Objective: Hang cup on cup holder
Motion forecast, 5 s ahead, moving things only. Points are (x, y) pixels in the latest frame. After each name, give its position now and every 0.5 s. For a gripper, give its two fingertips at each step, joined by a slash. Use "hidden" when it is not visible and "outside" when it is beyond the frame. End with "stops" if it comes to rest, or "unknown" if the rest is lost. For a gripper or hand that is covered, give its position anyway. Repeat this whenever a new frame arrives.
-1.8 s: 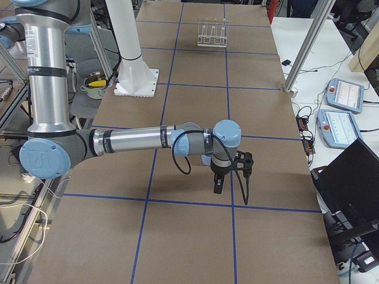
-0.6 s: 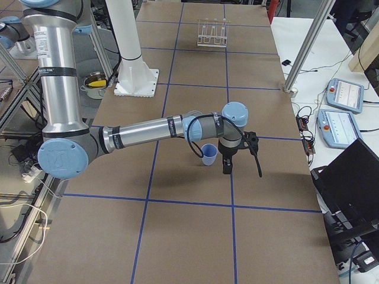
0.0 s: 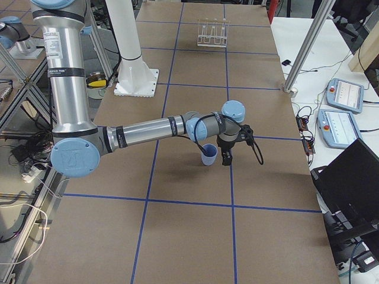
light blue cup: (209, 154) (209, 155) (209, 155) (209, 149) (209, 140) hidden hidden (222, 58) (205, 45) (195, 34) (189, 29)
robot's left gripper: outside outside outside outside outside outside/(234, 1) (242, 1)/(242, 2) (235, 10)/(236, 3) (228, 12)/outside (211, 21)/(214, 5) (200, 26)/(204, 9)
robot's right gripper: (220, 147)/(224, 164) (214, 148)/(219, 164) (210, 152)/(214, 167) (212, 157)/(212, 160) (212, 139)/(213, 140) (227, 106)/(227, 107) (231, 85)/(231, 86) (222, 66)/(222, 67) (206, 54)/(206, 55) (196, 45)/(196, 46) (191, 37)/(191, 38)

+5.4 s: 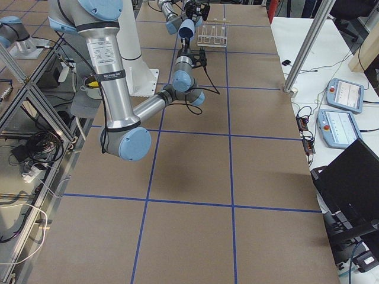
light blue cup: (187, 29) (187, 30) (187, 30) (187, 30) (187, 31) (186, 28) (198, 27) (215, 27) (228, 26) (229, 22) (230, 18)
robot's left gripper: (197, 27)/(202, 10) (196, 29)/(200, 12) (193, 31)/(197, 14) (190, 31)/(195, 13) (190, 31)/(194, 14) (189, 28)/(192, 15) (196, 21)/(198, 8) (216, 19)/(218, 8) (235, 17)/(236, 12) (245, 5)/(246, 5) (239, 3)/(239, 6)
robot's right gripper: (188, 38)/(189, 39) (188, 39)/(188, 40) (188, 40)/(188, 40) (189, 40)/(189, 41) (189, 40)/(189, 41) (188, 35)/(190, 46) (198, 40)/(201, 56) (227, 60)/(232, 77) (255, 84)/(262, 100) (267, 116)/(275, 131) (254, 138)/(264, 153)

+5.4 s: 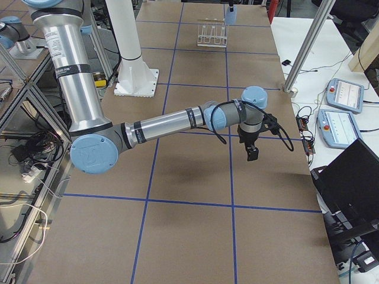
light blue cup: (231, 15) (229, 19) (227, 23) (226, 26) (225, 28) (223, 32) (222, 35) stops
robot's left gripper: (235, 5)/(235, 9) (233, 10)/(233, 14) (232, 13)/(231, 17) (231, 16)/(230, 21) (230, 19)/(229, 23) (228, 14)/(227, 20) (227, 1)/(226, 6) outside stops
robot's right gripper: (242, 143)/(250, 160) (236, 146)/(242, 164) (235, 147)/(241, 164) (235, 147)/(240, 164) (235, 145)/(241, 162) (229, 147)/(235, 164) (220, 157)/(224, 176) (215, 164)/(217, 183) (211, 169)/(212, 189) stops

